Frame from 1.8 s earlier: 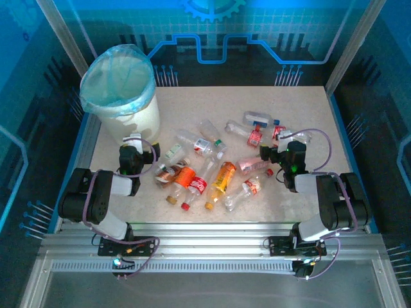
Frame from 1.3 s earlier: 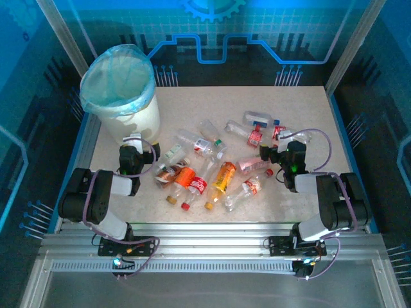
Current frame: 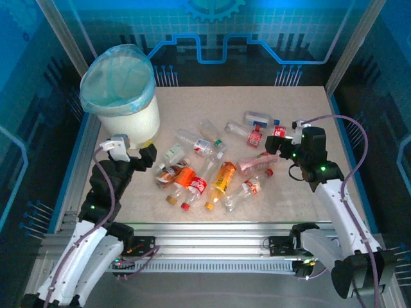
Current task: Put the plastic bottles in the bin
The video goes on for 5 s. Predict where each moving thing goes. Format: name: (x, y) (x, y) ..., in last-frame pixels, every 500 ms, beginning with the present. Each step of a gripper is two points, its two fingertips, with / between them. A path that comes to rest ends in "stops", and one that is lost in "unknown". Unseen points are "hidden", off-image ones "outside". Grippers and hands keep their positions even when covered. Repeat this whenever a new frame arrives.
clear cola bottle with gold label: (247, 190) (247, 190) (247, 190) (247, 190) (250, 193) (255, 192) (255, 186) (234, 174) (226, 169) (207, 145) (157, 88)
robot's left gripper: (130, 139)/(151, 140) (162, 142)/(180, 150) (185, 146)/(202, 160) (185, 145)/(202, 160) (184, 144)/(202, 158) (183, 142)/(202, 156) (187, 131)/(208, 142) (212, 134)/(228, 145) (220, 137)/(226, 140) (207, 122)/(213, 124) (124, 58)/(132, 56)
robot's right gripper: (270, 139)/(293, 143) (257, 157)/(276, 163) (252, 172)/(270, 183) (243, 189)/(261, 199) (239, 193)/(257, 202) (245, 197)/(256, 202) (249, 185)/(257, 187) (224, 176)/(230, 169) (220, 183)/(224, 174) (219, 174)/(235, 156) (214, 140)/(236, 126)

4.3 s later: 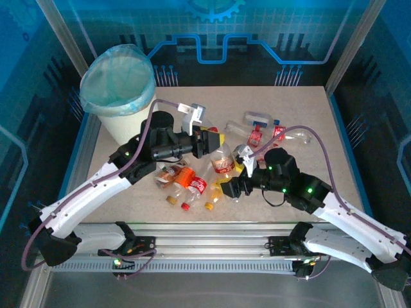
clear cola bottle with gold label: (223, 167) (181, 111) (120, 54) (123, 74) (126, 94) hidden hidden hidden hidden hidden hidden
robot's left gripper: (219, 133)/(224, 136) (163, 85)/(170, 84) (91, 32)/(100, 29) (89, 44)/(96, 40) (113, 78)/(121, 76) (100, 65)/(115, 61) (170, 88)/(185, 93) (217, 128)/(229, 148) (214, 130)/(227, 154) (207, 122)/(224, 145) (207, 123)/(223, 146)
robot's right gripper: (219, 181)/(229, 166) (223, 153)/(243, 138) (195, 131)/(216, 119) (180, 147)/(201, 133) (185, 160)/(206, 148) (187, 160)/(208, 147) (221, 152)/(241, 145) (229, 180)/(250, 172) (244, 159)/(266, 168) (240, 153)/(258, 166) (249, 155)/(261, 166)

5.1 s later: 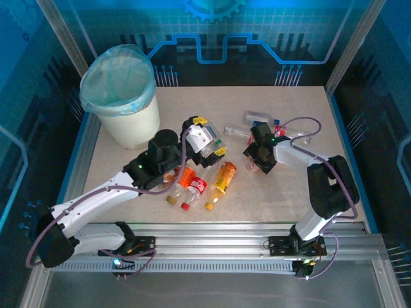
pink bottle with white cap: (266, 155) (272, 156) (277, 142) (253, 136) (230, 131) (226, 134) (223, 135) (212, 123) (167, 75) (120, 64) (111, 80)
robot's left gripper: (207, 123)/(224, 146) (209, 124)/(225, 147) (208, 113)/(227, 126) (215, 116)/(228, 120) (212, 115)/(221, 115) (214, 113)/(221, 113) (217, 113)/(219, 113) (208, 106)/(211, 105) (149, 55)/(153, 54) (83, 34)/(92, 32) (90, 59)/(97, 57)
robot's right gripper: (250, 155)/(262, 167) (256, 161)/(267, 171) (259, 152)/(273, 158) (231, 160)/(243, 154) (222, 156)/(234, 150) (220, 159)/(231, 151) (219, 162)/(229, 154) (213, 153)/(231, 141) (206, 127)/(229, 115) (139, 111)/(162, 93) (128, 136)/(148, 118)

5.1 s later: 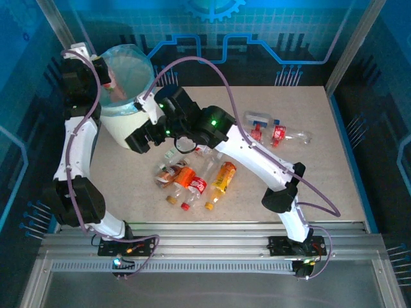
yellow-label bottle with yellow cap: (221, 184) (221, 184) (221, 184) (221, 184) (221, 184) (221, 184) (220, 184) (220, 186) (220, 189) (222, 190) (233, 167)
robot's left gripper: (90, 61)/(98, 59) (93, 66)/(104, 65) (87, 65)/(105, 62) (109, 59)/(127, 59) (157, 122)/(173, 137) (173, 152)/(183, 177) (175, 154)/(184, 179) (171, 154)/(181, 179) (171, 154)/(181, 180) (169, 153)/(180, 178) (170, 127)/(183, 155)
robot's right gripper: (130, 140)/(150, 121) (140, 153)/(159, 134) (148, 155)/(167, 136) (175, 166)/(187, 145) (223, 185)/(218, 161) (226, 181)/(218, 160) (224, 184)/(218, 164) (228, 188)/(223, 168) (229, 193)/(225, 174) (233, 190)/(231, 175) (246, 172)/(247, 158)

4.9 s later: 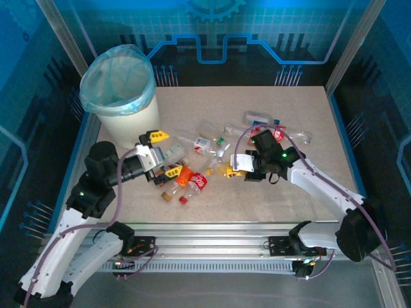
yellow-label bottle with yellow cap: (234, 169) (229, 155) (225, 139) (220, 131) (209, 127) (191, 113) (171, 101) (144, 94) (123, 90) (133, 100) (133, 100)
robot's left gripper: (170, 137)/(181, 165) (172, 98)/(190, 117) (182, 108)/(196, 115) (194, 111)/(202, 113) (196, 110)/(199, 111) (187, 109)/(190, 110) (135, 68)/(142, 68) (98, 49)/(106, 47) (115, 68)/(123, 68) (112, 68)/(129, 69) (108, 62)/(126, 62)
robot's right gripper: (246, 174)/(246, 160) (241, 163)/(245, 150) (234, 148)/(242, 137) (227, 143)/(235, 133) (221, 146)/(228, 135) (210, 154)/(223, 131) (209, 147)/(224, 119) (177, 166)/(184, 135) (174, 174)/(179, 142) (174, 174)/(180, 143) (189, 171)/(193, 142)

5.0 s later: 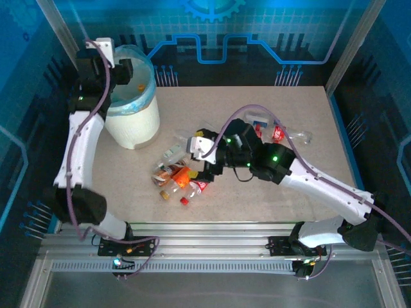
clear cola bottle with red label: (202, 180) (202, 180) (202, 180) (203, 181) (205, 175) (208, 159) (210, 151) (210, 157) (209, 158) (200, 150) (157, 102)
robot's left gripper: (108, 62)/(126, 62) (155, 111)/(172, 122) (161, 155)/(175, 173) (157, 156)/(172, 172) (154, 155)/(170, 170) (156, 138)/(170, 150) (181, 137)/(190, 150) (189, 138)/(197, 149) (191, 139)/(195, 144) (181, 132)/(185, 135) (141, 105)/(149, 106)
robot's right gripper: (190, 171)/(194, 142) (216, 186)/(208, 162) (211, 184)/(202, 165) (211, 183)/(204, 170) (216, 180)/(211, 168) (217, 165)/(218, 151) (214, 163)/(216, 151) (212, 172)/(214, 159) (212, 173)/(214, 160) (209, 176)/(214, 152) (211, 168)/(221, 144)

